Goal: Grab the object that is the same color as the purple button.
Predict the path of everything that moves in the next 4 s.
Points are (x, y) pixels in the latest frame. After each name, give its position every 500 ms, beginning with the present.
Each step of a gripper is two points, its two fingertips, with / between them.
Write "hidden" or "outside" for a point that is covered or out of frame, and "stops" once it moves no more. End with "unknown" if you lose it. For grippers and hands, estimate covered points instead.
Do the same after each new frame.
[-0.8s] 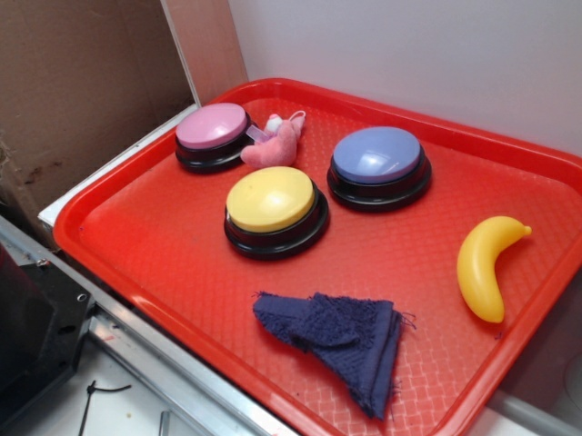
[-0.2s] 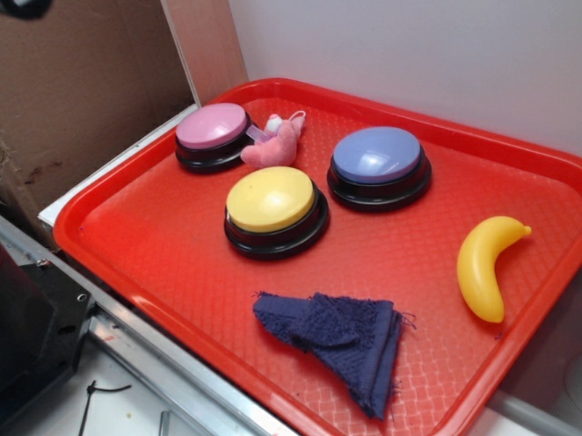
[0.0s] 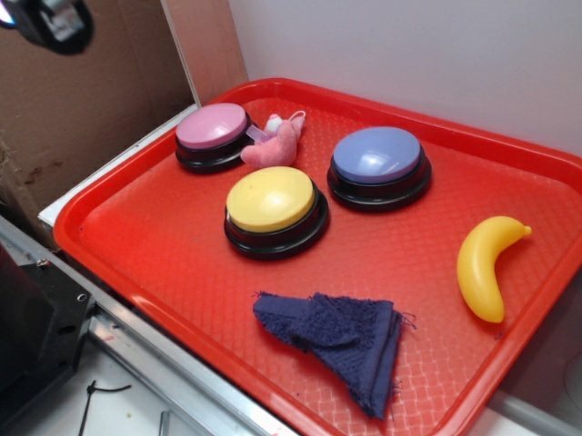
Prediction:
dark blue cloth: (341, 340) (341, 340) (341, 340) (342, 341) (344, 343) (345, 343) (316, 326) (247, 236) (179, 115)
robot's right gripper: (42, 26)/(85, 45) (184, 140)/(248, 178) (272, 264)/(347, 304) (298, 321)/(374, 355) (313, 326)/(371, 349) (316, 328)/(357, 344) (299, 313)/(331, 328) (234, 196)/(264, 204) (160, 95)/(189, 96)

